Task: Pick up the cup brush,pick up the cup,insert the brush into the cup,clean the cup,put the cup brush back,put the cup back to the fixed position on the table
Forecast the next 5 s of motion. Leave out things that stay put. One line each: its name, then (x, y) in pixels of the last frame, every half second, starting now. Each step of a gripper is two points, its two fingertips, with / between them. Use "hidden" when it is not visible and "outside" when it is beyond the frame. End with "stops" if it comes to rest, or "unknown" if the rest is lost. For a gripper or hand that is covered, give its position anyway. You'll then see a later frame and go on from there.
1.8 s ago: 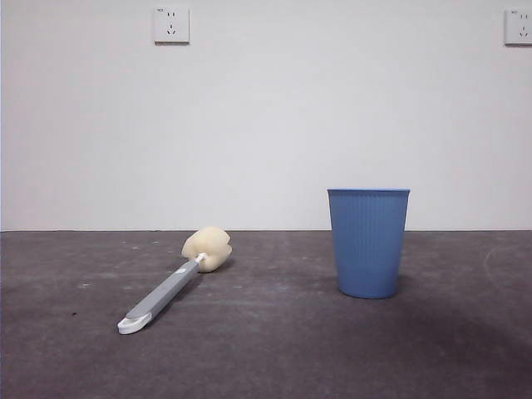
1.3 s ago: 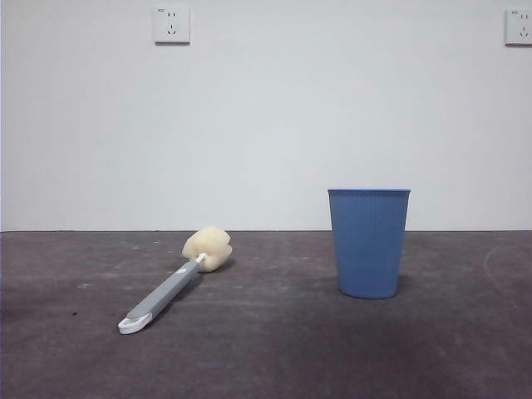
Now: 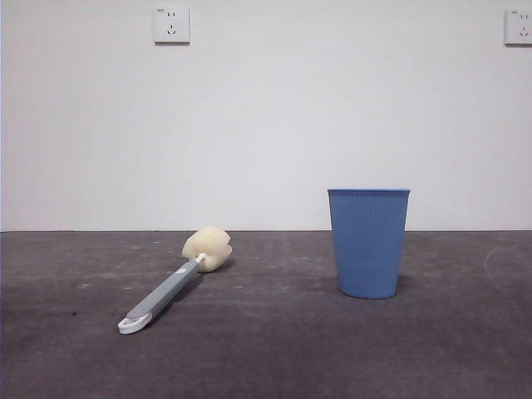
cup brush with grey handle and cream sponge head: (178, 278) (178, 278) (178, 278) (183, 278) (189, 278) (174, 177) (158, 123) (146, 128) (145, 131) (146, 132) (152, 157)
blue ribbed plastic cup: (368, 242) (368, 242) (368, 242) (368, 242) (368, 242) (368, 242) (368, 242) (368, 242) (370, 240) (373, 238) (425, 203)
left gripper: outside (2, 66)/(9, 43) (82, 224)/(156, 214) (119, 309)/(174, 315) (136, 308)/(155, 315) (109, 199)/(132, 206) (87, 144)/(109, 150) (68, 146)/(90, 153) (64, 149)/(85, 156) (62, 150)/(82, 158) (26, 168)/(38, 181)
right gripper: outside outside outside outside outside (459, 6)/(524, 99) (394, 158)/(472, 197) (343, 230)/(418, 242) (335, 236)/(402, 244) (337, 234)/(395, 239) (395, 219)/(434, 201)

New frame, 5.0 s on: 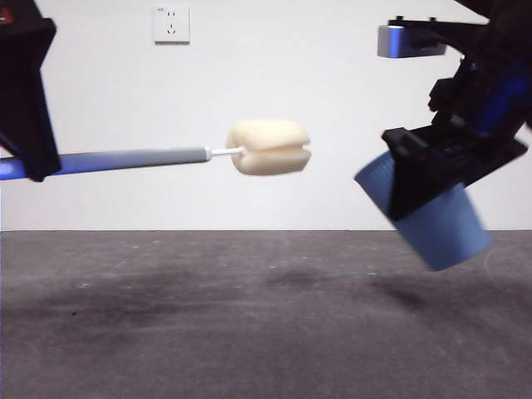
cup brush with grey handle and cream sponge head: (151, 156) (171, 181) (189, 145) (202, 172) (182, 182) (158, 181) (219, 191) (162, 185) (89, 137) (124, 118) (190, 174)
blue ribbed plastic cup: (424, 204) (460, 179) (452, 175) (398, 193) (373, 206) (369, 203) (369, 203) (371, 202) (383, 175) (421, 69) (479, 0)
left gripper: (27, 168)/(39, 180) (2, 176)/(4, 185) (16, 152)/(25, 164) (51, 164)/(58, 178) (46, 159)/(50, 175) (14, 153)/(15, 170) (85, 172)/(92, 188) (46, 165)/(49, 180) (0, 113)/(0, 127) (58, 114)/(70, 124) (144, 191)/(166, 198)
right gripper: (392, 219)/(432, 203) (465, 221)/(468, 168) (460, 223)/(456, 163) (408, 248)/(391, 184) (386, 263)/(363, 197) (382, 259)/(359, 195) (383, 259)/(360, 195) (379, 259)/(362, 194) (368, 224)/(383, 168) outside outside

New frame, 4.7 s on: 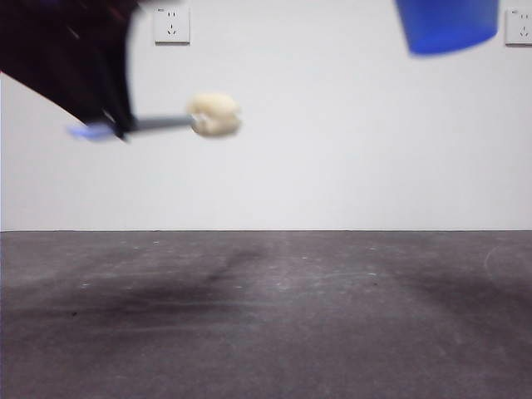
cup brush with grey handle and cream sponge head: (164, 121) (212, 221) (205, 273) stops
blue ribbed plastic cup: (445, 0) (509, 0) (505, 0) (460, 7) (371, 121) (362, 224) (354, 236) stops
left gripper: (103, 131)/(125, 139) (179, 242)/(199, 250) (169, 299)/(193, 307) (125, 290)/(204, 295) (47, 92)/(119, 80) (0, 29)/(33, 21) (0, 27)/(37, 18) (0, 26)/(38, 18) (0, 18)/(42, 9) (0, 22)/(26, 14) (0, 27)/(18, 20)
right gripper: outside outside outside outside (328, 120)/(398, 129) (328, 220)/(383, 222) (321, 235)/(377, 234) (327, 223)/(396, 223) (413, 57)/(485, 110) outside outside

